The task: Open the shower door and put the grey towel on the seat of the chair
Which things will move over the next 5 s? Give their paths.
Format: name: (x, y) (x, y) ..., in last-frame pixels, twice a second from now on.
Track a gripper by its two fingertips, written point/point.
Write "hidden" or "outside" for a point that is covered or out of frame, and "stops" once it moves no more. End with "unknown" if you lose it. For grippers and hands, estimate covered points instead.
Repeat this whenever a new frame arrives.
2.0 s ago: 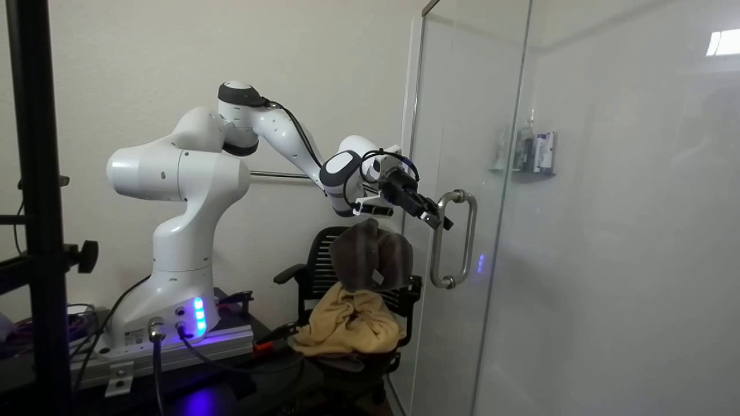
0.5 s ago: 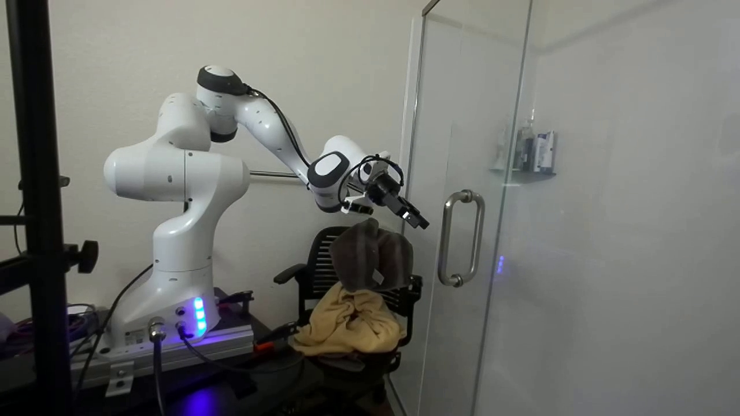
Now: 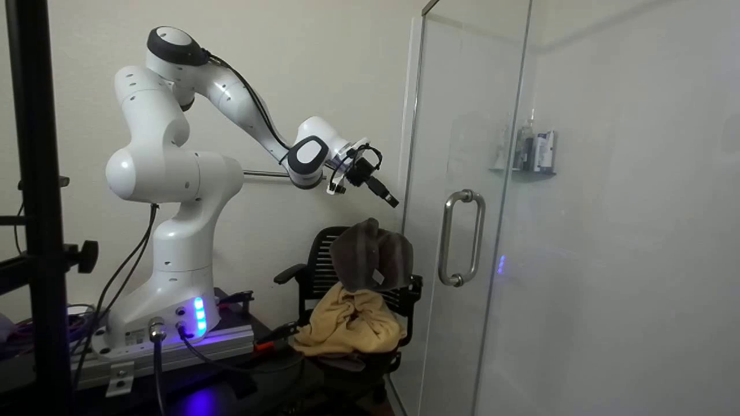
gripper: (396, 203)/(394, 203) (395, 196)/(391, 194) (388, 208)/(378, 204) (387, 208)/(372, 202) (377, 210)/(361, 205) (346, 208)/(328, 202) (342, 215)/(323, 208) (343, 226)/(325, 220) (352, 240)/(333, 233) (357, 250)/(339, 243) (363, 253)/(345, 247)

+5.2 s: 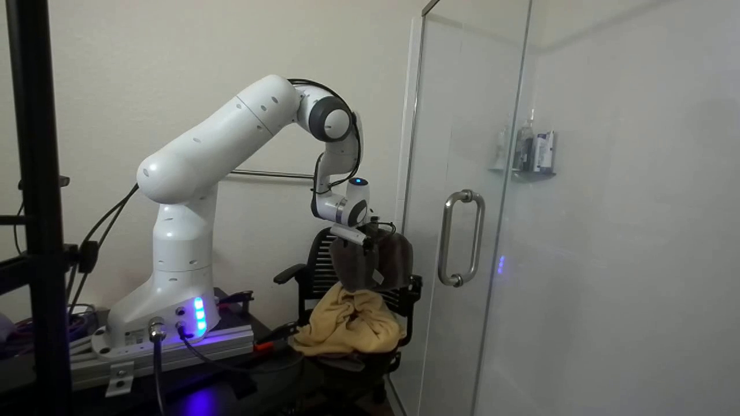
gripper: (364, 251)/(346, 245) (352, 248)/(334, 241) (346, 251)/(328, 245) (349, 249)/(340, 247) (348, 250)/(340, 248) (350, 247)/(333, 243) (351, 244)/(335, 239) (348, 243)/(332, 238) (352, 250)/(336, 248) (356, 253)/(346, 254) (360, 248)/(358, 248)

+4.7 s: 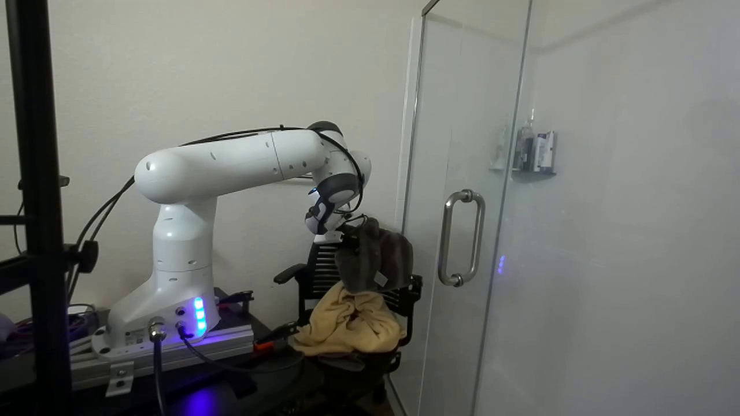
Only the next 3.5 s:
grey towel: (375, 259) (379, 260) (378, 251) (374, 242) (364, 238) (319, 253) (322, 288) (334, 304)
gripper: (356, 253)/(349, 253) (365, 242)/(364, 242) (372, 213)/(370, 213) (359, 180)/(358, 180) (351, 177)/(350, 177) (338, 193)/(337, 193) (341, 224)/(340, 224) (352, 232)/(351, 232)

